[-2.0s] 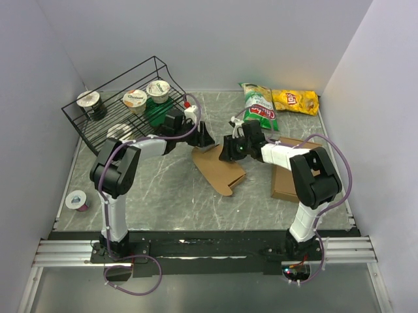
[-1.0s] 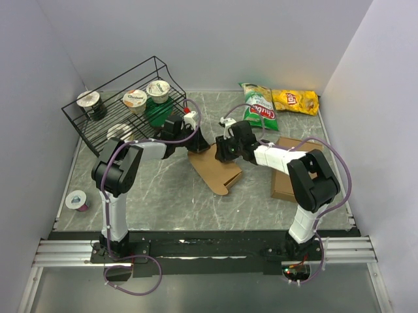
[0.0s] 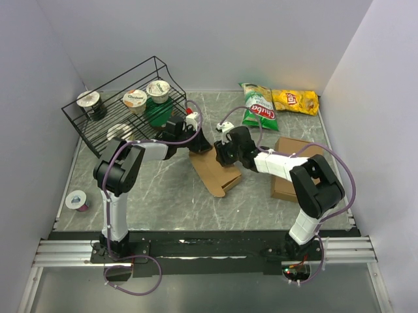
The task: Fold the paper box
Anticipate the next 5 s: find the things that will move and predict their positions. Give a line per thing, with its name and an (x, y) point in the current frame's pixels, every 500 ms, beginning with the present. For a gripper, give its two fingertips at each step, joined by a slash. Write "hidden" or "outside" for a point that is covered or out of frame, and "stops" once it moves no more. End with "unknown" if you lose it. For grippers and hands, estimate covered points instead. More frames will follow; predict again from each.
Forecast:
small brown cardboard box: (215, 171) (218, 174) (219, 175) (219, 175) (220, 174) (222, 172) (223, 171) (223, 170) (223, 172) (223, 174) (221, 179)
robot's left gripper: (212, 148)/(212, 148) (213, 151)/(215, 152) (206, 139)/(212, 140) (196, 139)/(202, 139) (185, 156)/(196, 154) (188, 162)/(195, 160) (187, 160)/(195, 159) (182, 159)/(190, 157) (177, 160)/(185, 158) (173, 157)/(181, 154) (168, 148)/(177, 146)
robot's right gripper: (216, 159)/(224, 155) (211, 168)/(226, 155) (209, 184)/(223, 169) (207, 183)/(221, 169) (210, 182)/(225, 168) (212, 179)/(225, 168) (214, 177)/(226, 167) (216, 177)/(226, 168) (216, 180)/(224, 171) (216, 181)/(223, 173) (211, 184)/(217, 177)

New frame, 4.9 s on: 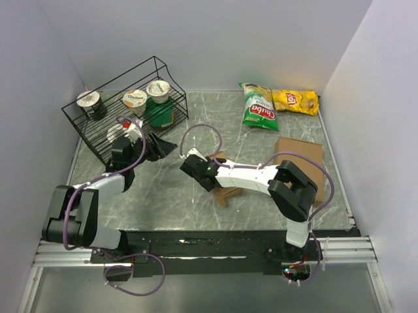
small brown cardboard box: (221, 178) (218, 182) (216, 183) (214, 183) (211, 186) (213, 187) (212, 187) (212, 187) (212, 187) (211, 187) (218, 177)
robot's left gripper: (168, 147)/(176, 145) (169, 150)/(177, 147) (169, 151)/(178, 149) (169, 152)/(178, 150) (176, 162)/(184, 159) (184, 176)/(188, 174) (187, 186)/(192, 183) (193, 187)/(195, 185) (194, 184)/(199, 180) (191, 180)/(198, 176) (187, 155)/(195, 156)
robot's right gripper: (212, 183)/(219, 176) (203, 188)/(219, 173) (210, 178)/(226, 165) (210, 181)/(227, 170) (207, 183)/(223, 173) (211, 181)/(226, 174) (217, 179)/(225, 176) (220, 177)/(224, 176) (219, 177)/(223, 177) (221, 176)/(223, 176) (226, 173)/(227, 174)

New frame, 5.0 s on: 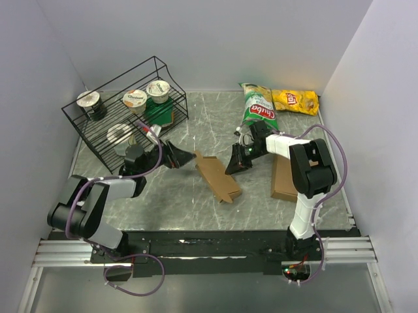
small brown cardboard box: (218, 177) (227, 169) (225, 169) (223, 171) (220, 172) (219, 174) (218, 174) stops
robot's left gripper: (187, 153)/(196, 155) (194, 153)/(201, 154) (195, 150)/(202, 152) (197, 151)/(205, 154) (200, 154)/(207, 158) (190, 145)/(200, 148) (185, 144)/(195, 147) (183, 152)/(193, 155) (180, 151)/(191, 157) (185, 152)/(193, 162) (189, 155)/(192, 159)
robot's right gripper: (226, 173)/(227, 174) (229, 171)/(233, 172) (229, 164)/(238, 165) (223, 163)/(235, 163) (227, 153)/(241, 152) (218, 164)/(231, 156) (222, 169)/(227, 165) (220, 167)/(221, 166) (214, 167)/(214, 167) stops

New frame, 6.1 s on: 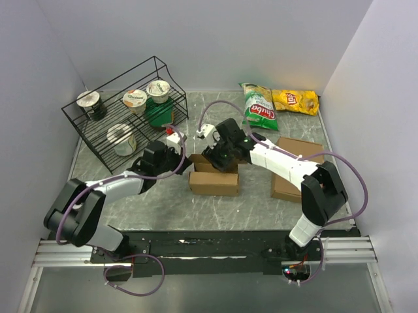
small brown cardboard box: (214, 177) (215, 175) (216, 173) (217, 171) (217, 169) (218, 167) (219, 165) (220, 163) (221, 161) (221, 159) (222, 157)
robot's left gripper: (191, 162)/(191, 162) (190, 161)/(190, 161) (191, 164)/(191, 164) (193, 164)/(193, 164) (197, 166)/(197, 166) stops
robot's right gripper: (214, 166)/(222, 155) (232, 153)/(245, 142) (235, 157)/(246, 149) (225, 179)/(230, 175) (216, 170)/(221, 166) (213, 171)/(225, 162) (231, 146)/(245, 137) (230, 132)/(240, 121) (226, 122)/(232, 110) (226, 130)/(229, 119) (226, 133)/(229, 123)

